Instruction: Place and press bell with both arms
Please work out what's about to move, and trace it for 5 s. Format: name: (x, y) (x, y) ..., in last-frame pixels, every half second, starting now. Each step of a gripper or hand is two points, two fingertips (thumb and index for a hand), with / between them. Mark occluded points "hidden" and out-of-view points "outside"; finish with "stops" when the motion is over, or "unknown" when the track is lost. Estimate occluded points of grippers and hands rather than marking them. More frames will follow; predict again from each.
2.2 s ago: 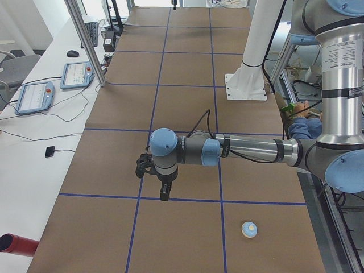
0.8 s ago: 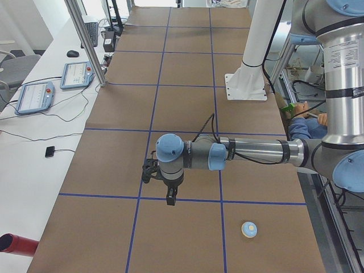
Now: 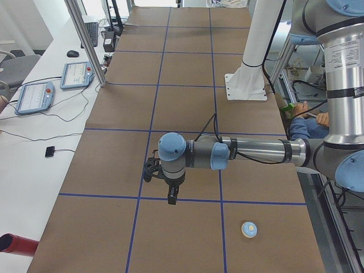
hand on the left: (306, 102)/(296, 105) (306, 102)/(296, 105) (306, 102)/(296, 105) (307, 102)/(296, 105) (310, 104)/(297, 104) (313, 105)/(297, 104) (316, 106)/(298, 104) stops
robot's left gripper: (174, 201)/(178, 181) (180, 207)/(183, 186) (205, 223)/(204, 201) (231, 237)/(225, 215) (241, 241)/(235, 219) (243, 237)/(238, 216) (249, 240)/(246, 219) (252, 241)/(248, 220) (251, 240)/(248, 219) (250, 240)/(248, 219) (250, 243)/(249, 223)
robot's right gripper: (179, 9)/(178, 5) (180, 9)/(179, 5) (181, 10)/(179, 6) (181, 12)/(180, 8) (183, 16)/(181, 12) (183, 16)/(181, 13) (184, 17)/(181, 14) (184, 18)/(182, 15) stops

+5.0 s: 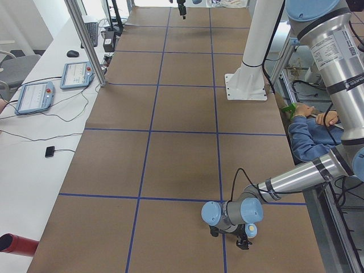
blue and cream bell: (250, 230) (250, 230) (250, 230) (251, 230) (244, 212) (227, 187) (207, 149) (186, 112) (171, 82) (177, 81) (179, 81)
robot's left gripper: (250, 243)/(249, 223) (249, 242)/(248, 221) (249, 240)/(247, 221) (250, 238)/(249, 223) (249, 230)/(248, 216) (227, 194)/(227, 181) (182, 148)/(184, 138) (163, 105)/(165, 97) (172, 87)/(173, 80) (179, 85)/(178, 79) (179, 85)/(179, 79)

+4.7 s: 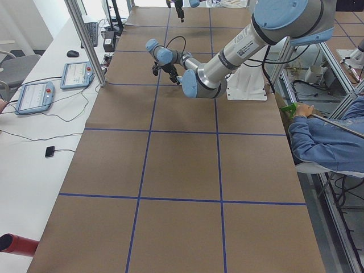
robot's left gripper: (179, 85)/(179, 79) (179, 86)/(179, 80) (180, 87)/(180, 82) (180, 88)/(180, 81) (173, 80)/(172, 72) (169, 90)/(168, 80) (166, 108)/(166, 96) (165, 111)/(166, 99) stops
robot's right gripper: (183, 23)/(180, 19) (183, 23)/(180, 19) (183, 23)/(180, 19) (183, 23)/(180, 19) (178, 27)/(175, 22) (173, 44)/(173, 39) (180, 66)/(181, 61) (181, 78)/(181, 77) (181, 79)/(181, 79) stops

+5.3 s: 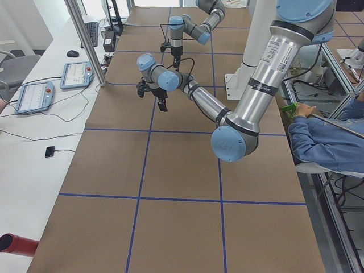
hand on the left: (316, 107)/(299, 105) outside outside outside outside (310, 102)/(296, 102) (306, 102)/(294, 103) (304, 103)/(295, 106) (305, 105)/(297, 109) stops
robot's left gripper: (166, 112)/(167, 99) (164, 121)/(166, 108) (159, 151)/(165, 135) (159, 180)/(167, 162) (164, 193)/(173, 175) (166, 199)/(174, 180) (167, 200)/(175, 181) (165, 184)/(175, 166) (172, 176)/(182, 159) (174, 182)/(183, 165) (174, 183)/(183, 166)
robot's right gripper: (178, 73)/(178, 73) (178, 51)/(178, 51) (178, 26)/(177, 25) (181, 10)/(180, 6) (183, 4)/outside (182, 3)/outside (182, 3)/outside (181, 3)/outside (181, 3)/outside (182, 9)/(180, 5) (183, 9)/(181, 6)

